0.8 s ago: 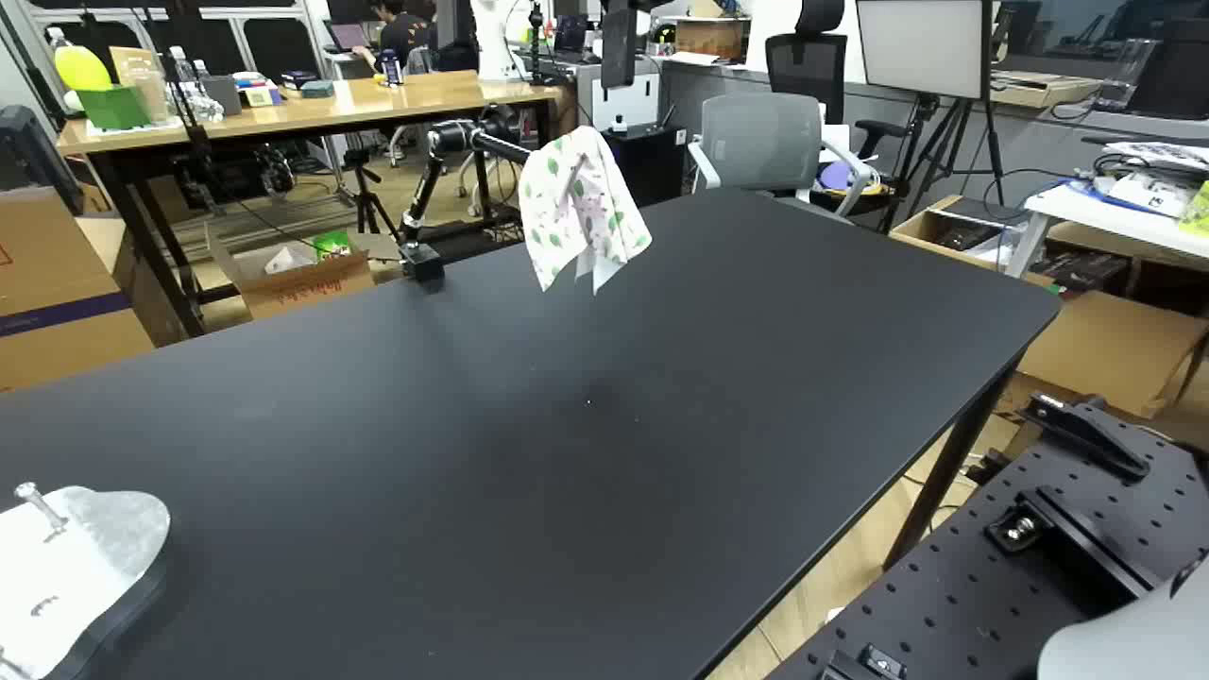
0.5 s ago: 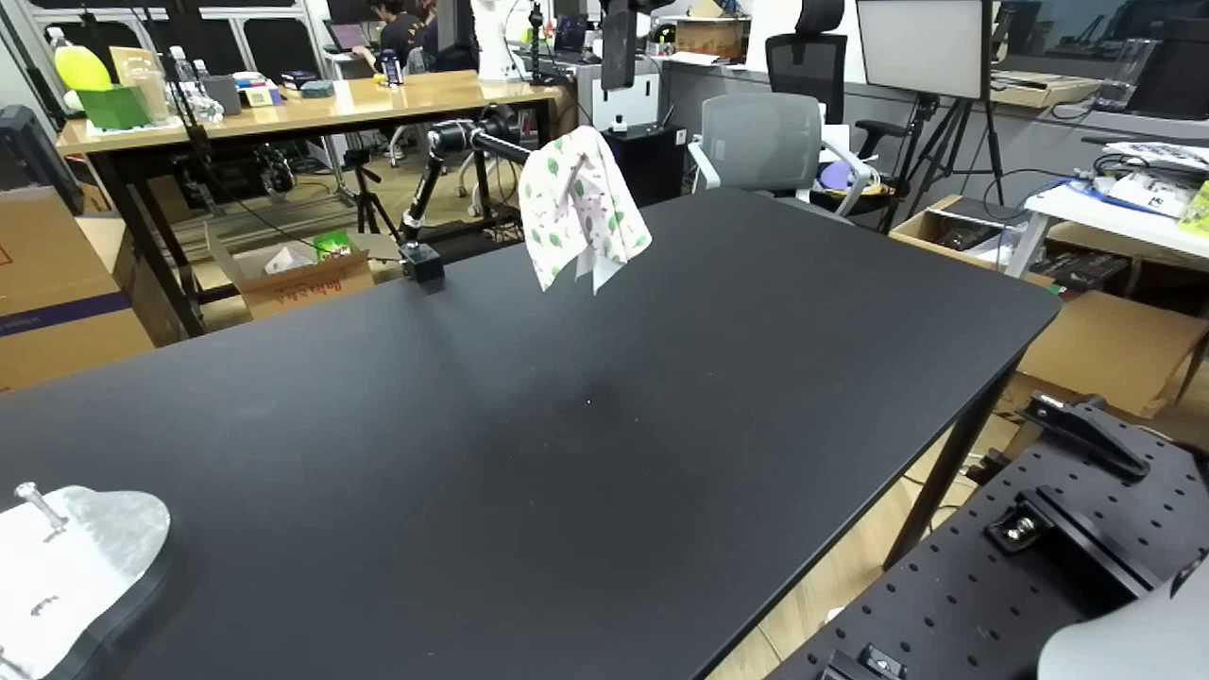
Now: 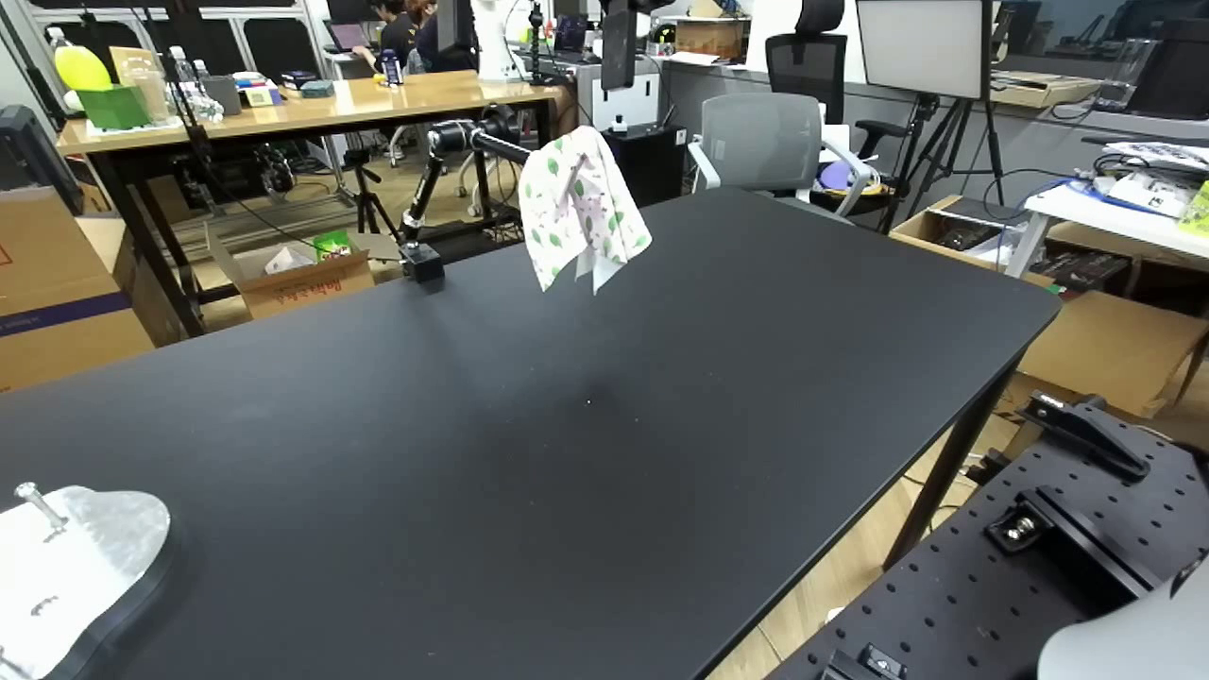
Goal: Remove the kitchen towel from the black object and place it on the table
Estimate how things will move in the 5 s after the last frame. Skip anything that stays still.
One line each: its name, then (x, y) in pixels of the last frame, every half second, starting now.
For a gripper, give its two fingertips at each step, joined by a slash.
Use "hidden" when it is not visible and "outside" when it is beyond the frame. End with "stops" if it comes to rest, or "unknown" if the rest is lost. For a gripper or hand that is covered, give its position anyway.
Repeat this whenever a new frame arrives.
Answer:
white patterned kitchen towel: (582, 208) (582, 208) (582, 208) (582, 208) (582, 208) (582, 208) (583, 209) (582, 207) (579, 202) (576, 197) (593, 236)
black robot gripper: outside outside outside outside (627, 138)/(691, 106) (611, 175)/(657, 145) (609, 183)/(631, 166) (606, 170)/(617, 161) (600, 151)/(610, 144) (594, 132)/(603, 126) (603, 193)/(614, 186)

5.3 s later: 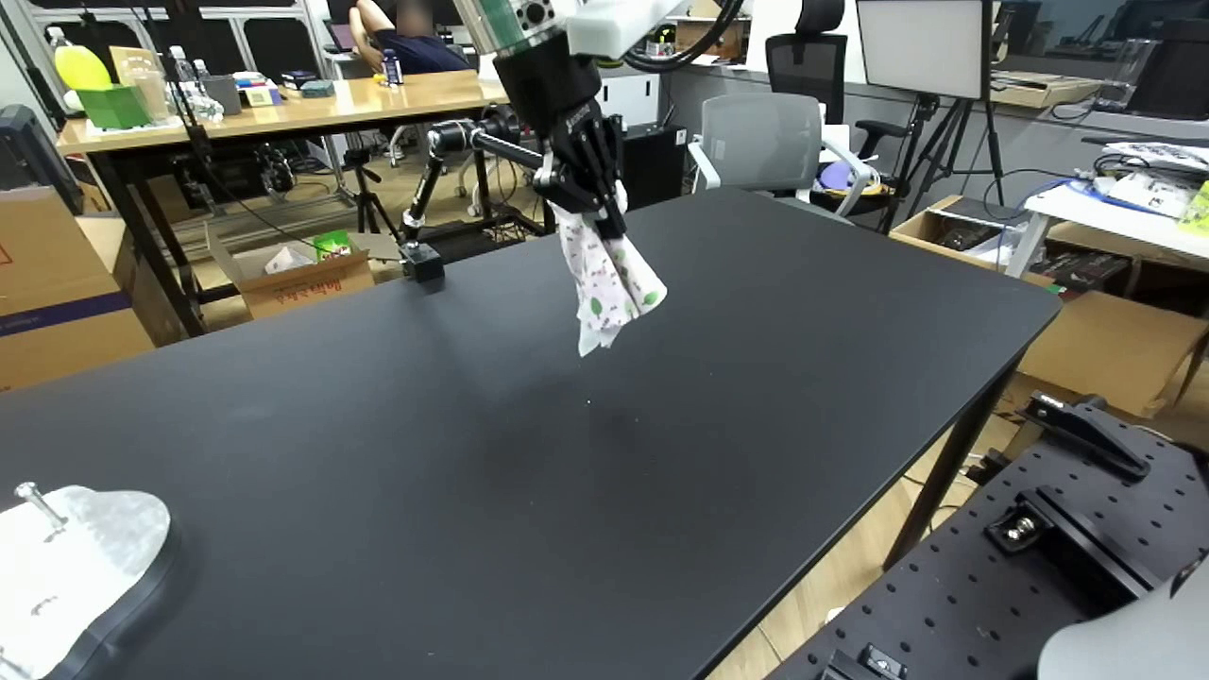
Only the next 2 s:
white patterned kitchen towel: (604, 264) (582, 319) (563, 346) (551, 356) (542, 363)
black robot gripper: (610, 238)/(622, 230) (589, 287)/(601, 279) (539, 306)/(568, 286) (480, 311)/(537, 272) (436, 315)/(514, 263)

